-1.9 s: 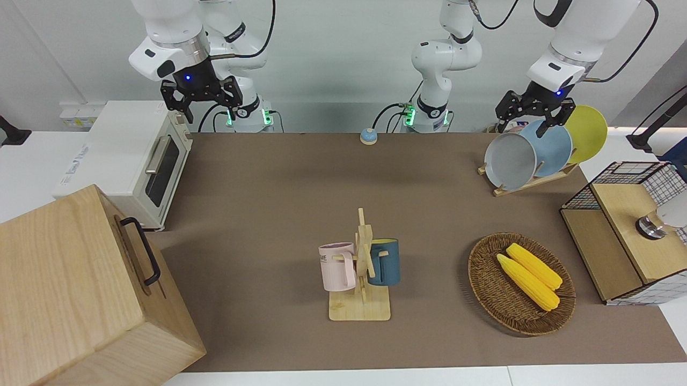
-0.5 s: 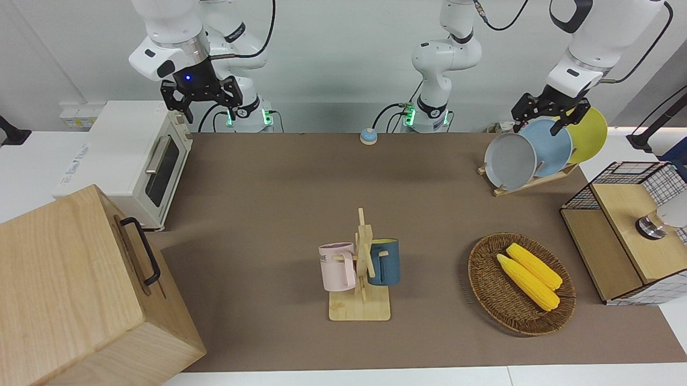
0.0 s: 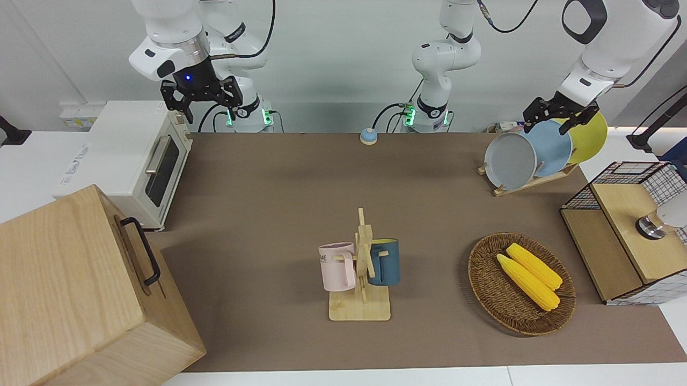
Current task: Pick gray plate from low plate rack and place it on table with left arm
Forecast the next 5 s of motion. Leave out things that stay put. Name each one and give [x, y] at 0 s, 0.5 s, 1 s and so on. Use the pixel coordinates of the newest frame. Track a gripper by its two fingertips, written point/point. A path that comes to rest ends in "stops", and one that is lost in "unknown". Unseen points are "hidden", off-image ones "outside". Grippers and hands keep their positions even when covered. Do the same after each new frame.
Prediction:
right gripper: [526, 132]/[561, 134] [526, 136]/[560, 138] [523, 141]/[557, 143] [521, 147]/[553, 149] [518, 151]/[549, 152] [516, 154]/[545, 155] [514, 157]/[541, 157] [516, 158]/[531, 158] [520, 158]/[523, 158] [522, 156]/[525, 156] [524, 151]/[527, 151]

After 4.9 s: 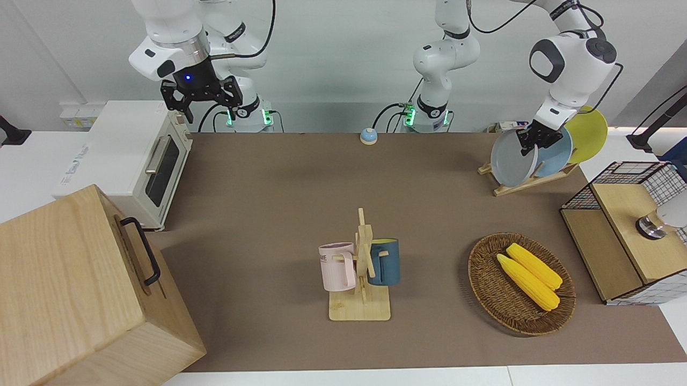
gray plate: [514, 158] [517, 144] [521, 131] [505, 129] [487, 129] [465, 132] [446, 142] [432, 155] [427, 162] [430, 164] [435, 167]
right gripper: [523, 154]/[526, 154] [527, 142]/[530, 142] [530, 129]/[534, 129] [515, 127]/[518, 128] [497, 127]/[500, 128] [476, 131]/[478, 132] [456, 141]/[458, 143] [441, 155]/[443, 157] [436, 162]/[438, 164] [433, 162]/[442, 167] [430, 159]/[451, 170]

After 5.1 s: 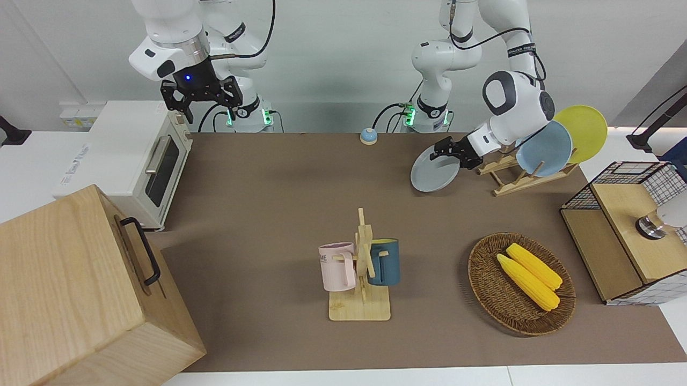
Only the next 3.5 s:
gray plate: [436, 168] [436, 174] [437, 183] stops
right gripper: [430, 159]/[454, 172] [441, 160]/[466, 171] [451, 159]/[479, 170] [472, 141]/[504, 151] [494, 124]/[530, 131] [511, 112]/[550, 116] [509, 114]/[548, 118] [503, 116]/[542, 120]

